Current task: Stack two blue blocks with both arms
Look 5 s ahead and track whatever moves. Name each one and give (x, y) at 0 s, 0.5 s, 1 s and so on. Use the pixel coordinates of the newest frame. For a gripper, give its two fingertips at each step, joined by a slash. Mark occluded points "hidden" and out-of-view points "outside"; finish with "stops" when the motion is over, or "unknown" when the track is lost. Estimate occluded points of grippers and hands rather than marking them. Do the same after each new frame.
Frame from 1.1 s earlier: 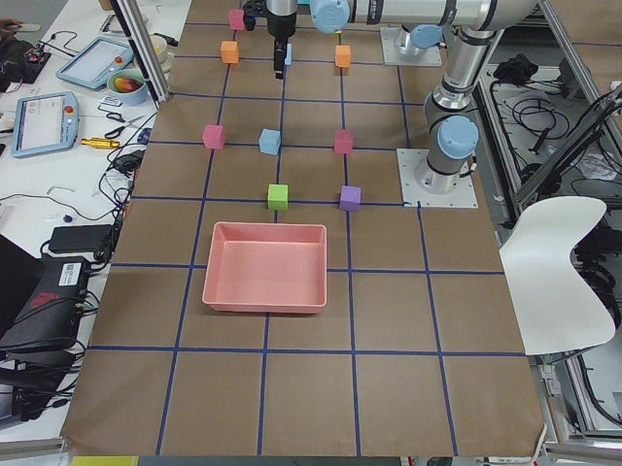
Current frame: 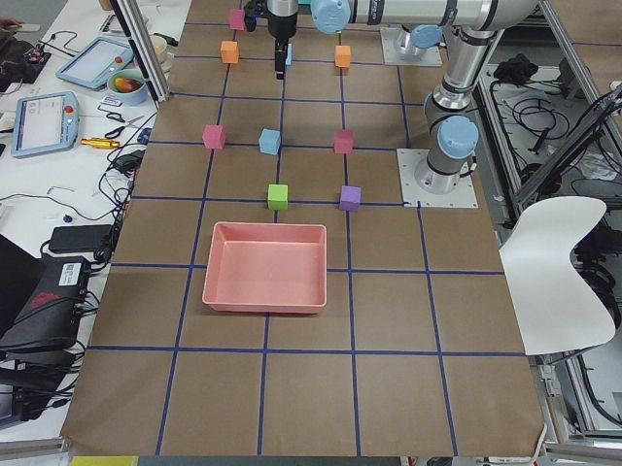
light blue block: (270, 142) (270, 142) (270, 142) (270, 142) (270, 142) (270, 142) (269, 140) (270, 122) (270, 105) (273, 92) (281, 84)
light blue block: (284, 54) (284, 54) (284, 54) (284, 54) (284, 54) (284, 54) hidden hidden hidden (287, 90) (287, 90)
left gripper: (280, 79)/(280, 71) (276, 85)/(276, 78) (271, 100)/(271, 92) (266, 124)/(267, 115) (267, 136)/(268, 127) (267, 146)/(268, 137) (265, 143)/(266, 135) (266, 125)/(267, 118) (268, 107)/(269, 100) (272, 94)/(273, 87) (280, 86)/(281, 79)
right gripper: outside outside outside (282, 52)/(282, 45) (281, 57)/(281, 49) (281, 63)/(281, 55) (285, 79)/(285, 72) (286, 73)/(286, 66) (287, 67)/(287, 60) (288, 64)/(288, 56) outside

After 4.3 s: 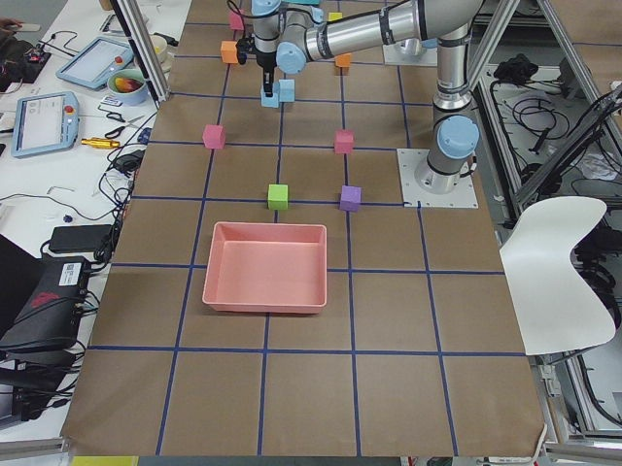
light blue block: (270, 95) (278, 87) (286, 79) (286, 77) (285, 77) stops
left gripper: (268, 97)/(269, 90) (277, 89)/(277, 82) (285, 81)/(285, 74) (286, 79)/(286, 72) (284, 79)/(284, 72) (282, 79)/(282, 72) (281, 80)/(281, 72) (281, 82)/(281, 73) (272, 78)/(272, 70) (269, 74)/(270, 66) (278, 69)/(278, 62)

